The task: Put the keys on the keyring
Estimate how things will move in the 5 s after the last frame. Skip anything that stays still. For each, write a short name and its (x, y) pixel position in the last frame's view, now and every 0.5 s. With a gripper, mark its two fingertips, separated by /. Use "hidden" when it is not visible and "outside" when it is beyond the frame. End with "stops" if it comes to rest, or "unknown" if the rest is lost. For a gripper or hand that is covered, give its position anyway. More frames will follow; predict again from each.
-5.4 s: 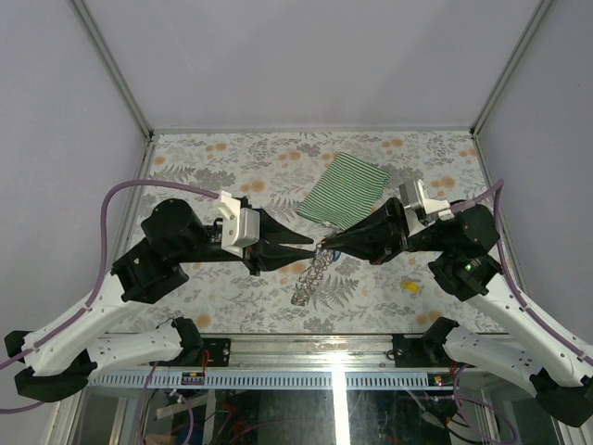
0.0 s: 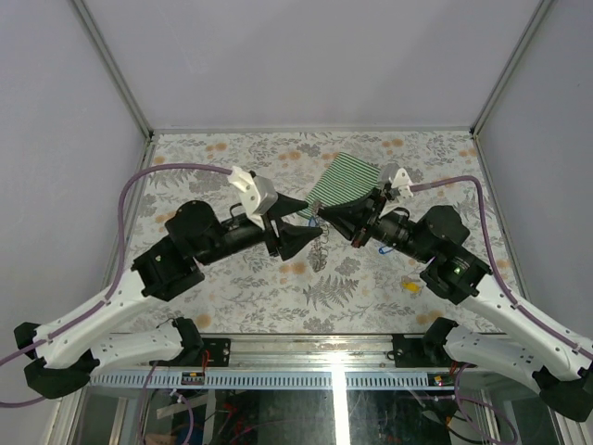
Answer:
robot's left gripper: (310, 206)/(323, 228) (320, 204)/(336, 225) (322, 213)/(331, 225) (319, 215)/(324, 221) (314, 229)/(317, 235) (314, 240)/(317, 246) (315, 244)/(317, 251) (315, 246)/(317, 253) (317, 240)/(319, 247) (321, 234)/(324, 240) (322, 235)/(326, 240)
robot's right gripper: (320, 210)/(320, 210) (327, 200)/(327, 200) (328, 199)/(328, 199) (329, 198)/(329, 198) (343, 196)/(349, 189) (344, 233)/(348, 222) (347, 247)/(350, 234) (340, 259)/(340, 246) (334, 247)/(336, 232) (330, 236)/(333, 225) (323, 235)/(325, 226)

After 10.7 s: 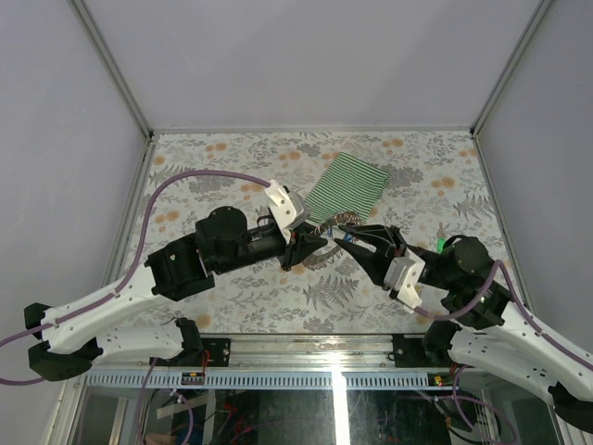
robot's left gripper: (324, 233)/(328, 239) (328, 237)/(331, 243) (330, 245)/(333, 250) (329, 248)/(332, 254) (328, 249)/(331, 255) (329, 248)/(332, 254) (328, 246)/(330, 252) (319, 238)/(321, 244) (308, 227)/(310, 233) (312, 230)/(314, 236) (314, 233)/(315, 238)
robot's right gripper: (333, 238)/(337, 227) (331, 246)/(333, 226) (333, 249)/(332, 231) (332, 247)/(330, 237) (332, 244)/(332, 241) (335, 243)/(335, 243) (335, 240)/(335, 240) (338, 243)/(339, 240) (335, 250)/(340, 230) (322, 251)/(324, 224) (319, 245)/(319, 227)

